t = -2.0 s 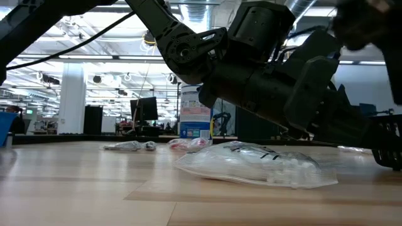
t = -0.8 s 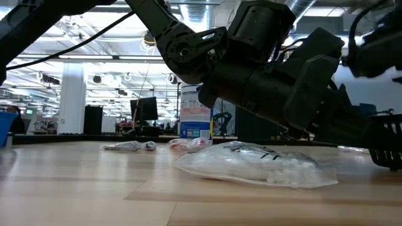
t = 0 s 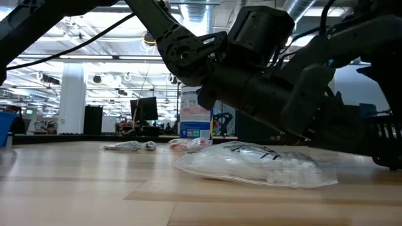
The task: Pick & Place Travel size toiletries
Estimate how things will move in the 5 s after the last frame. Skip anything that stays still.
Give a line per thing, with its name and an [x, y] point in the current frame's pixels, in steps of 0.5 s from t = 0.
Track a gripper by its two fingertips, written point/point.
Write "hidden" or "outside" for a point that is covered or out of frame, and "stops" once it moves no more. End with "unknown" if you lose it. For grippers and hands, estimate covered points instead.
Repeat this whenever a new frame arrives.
clear bag of cotton swabs: hidden [359, 148] [359, 148] [359, 148] [359, 148] [359, 148] [359, 148] [360, 148] [354, 147] [335, 146] [328, 146]
robot's left gripper: outside outside outside [336, 115]/[336, 115] [300, 102]/[300, 102] [300, 102]/[300, 102] [301, 101]/[301, 101] [302, 100]/[302, 100] [302, 100]/[302, 100] [297, 105]/[297, 105] [281, 106]/[281, 106]
robot's right gripper: [401, 132]/[401, 132] [367, 93]/[367, 93] [322, 23]/[322, 23] [305, 28]/[305, 28] [306, 39]/[306, 39] [372, 89]/[372, 89] [362, 104]/[362, 104] [364, 128]/[364, 128] [379, 152]/[379, 152] [316, 133]/[316, 133] [317, 104]/[317, 104]

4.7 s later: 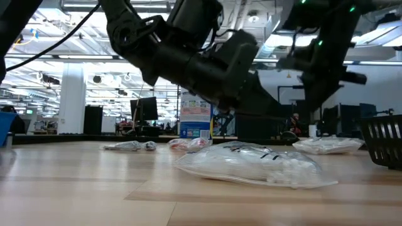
clear bag of cotton swabs: [328, 146] [328, 146] [328, 146] [328, 146] [328, 146] [328, 146] [328, 146] [328, 146] [326, 145] [315, 145] [301, 144]
robot's left gripper: [287, 114]/[287, 114] [281, 106]/[281, 106] [280, 107]/[281, 107] [280, 107]/[280, 107] [280, 108]/[280, 107] [280, 108]/[280, 108] [280, 108]/[281, 108] [281, 108]/[281, 108] [281, 108]/[281, 108] [281, 108]/[281, 108] [259, 129]/[259, 129]
robot's right gripper: [308, 113]/[308, 113] [331, 107]/[331, 107] [330, 121]/[333, 120] [285, 112]/[301, 116] [290, 111]/[308, 118] [337, 122]/[341, 122] [339, 121]/[339, 121] [318, 124]/[324, 123] [336, 125]/[340, 124] [334, 157]/[334, 157] [328, 158]/[328, 158]

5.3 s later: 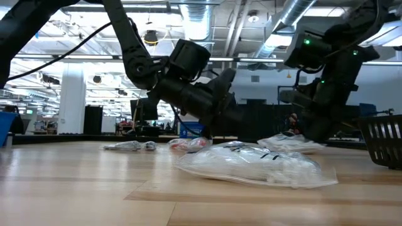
clear bag of cotton swabs: [291, 144] [272, 143] [262, 142] [263, 121] [263, 72] [325, 38] hidden hidden hidden hidden hidden
robot's left gripper: [254, 132]/[256, 128] [242, 149]/[255, 137] [245, 146]/[250, 142] [252, 129]/[252, 129] [236, 72]/[236, 72] [281, 49]/[281, 49] outside outside outside outside [314, 45]/[325, 33]
robot's right gripper: [311, 157]/[311, 157] [284, 160]/[284, 160] [282, 159]/[282, 159] [280, 138]/[280, 138] [277, 41]/[277, 41] [329, 5]/[329, 5] outside outside outside outside outside

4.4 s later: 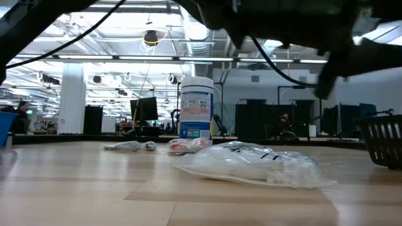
black plastic basket: [384, 141] [384, 141] [384, 141] [388, 140] [393, 138] [396, 135] [398, 131] [400, 127] stops
robot's left gripper: outside [319, 57]/[332, 45] [306, 32]/[315, 20] [308, 29]/[317, 17] [308, 29]/[317, 16] [309, 28]/[318, 16] [309, 28]/[318, 16] [308, 29]/[318, 16] [308, 30]/[317, 17] [309, 27]/[319, 15] [310, 27]/[319, 14]

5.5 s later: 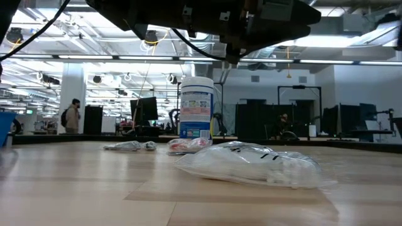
robot's left gripper: [310, 28]/[319, 16] [304, 47]/[313, 38] [285, 74]/[293, 68] [225, 100]/[229, 101] [171, 134]/[171, 134] [183, 145]/[185, 147] [188, 156]/[191, 160] [185, 162]/[185, 162] [195, 113]/[195, 113] [181, 128]/[181, 128] [189, 140]/[189, 140]
robot's right gripper: [398, 46]/[398, 46] [297, 40]/[297, 40] [251, 64]/[251, 64] [229, 74]/[229, 74] [232, 89]/[232, 89] [230, 89]/[230, 89] [231, 91]/[231, 91] [232, 91]/[232, 91] [237, 100]/[237, 100] [242, 96]/[242, 96] [242, 98]/[242, 99]

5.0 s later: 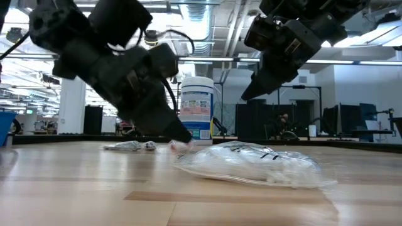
robot's left gripper: [189, 140]/[189, 140] [186, 149]/[186, 149] [186, 149]/[186, 149] [185, 157]/[185, 157] [185, 157]/[185, 157] [185, 156]/[185, 156] [186, 155]/[186, 155] [186, 154]/[186, 154] [191, 161]/[191, 161] [193, 145]/[193, 145] [190, 149]/[190, 149]
robot's right gripper: [242, 98]/[242, 99] [247, 108]/[242, 115] [237, 145]/[235, 152] [243, 142]/[236, 150] [250, 139]/[240, 151] [248, 138]/[240, 149] [243, 133]/[237, 143] [242, 136]/[238, 147] [243, 141]/[241, 151] [247, 146]/[245, 154] [248, 145]/[246, 155]

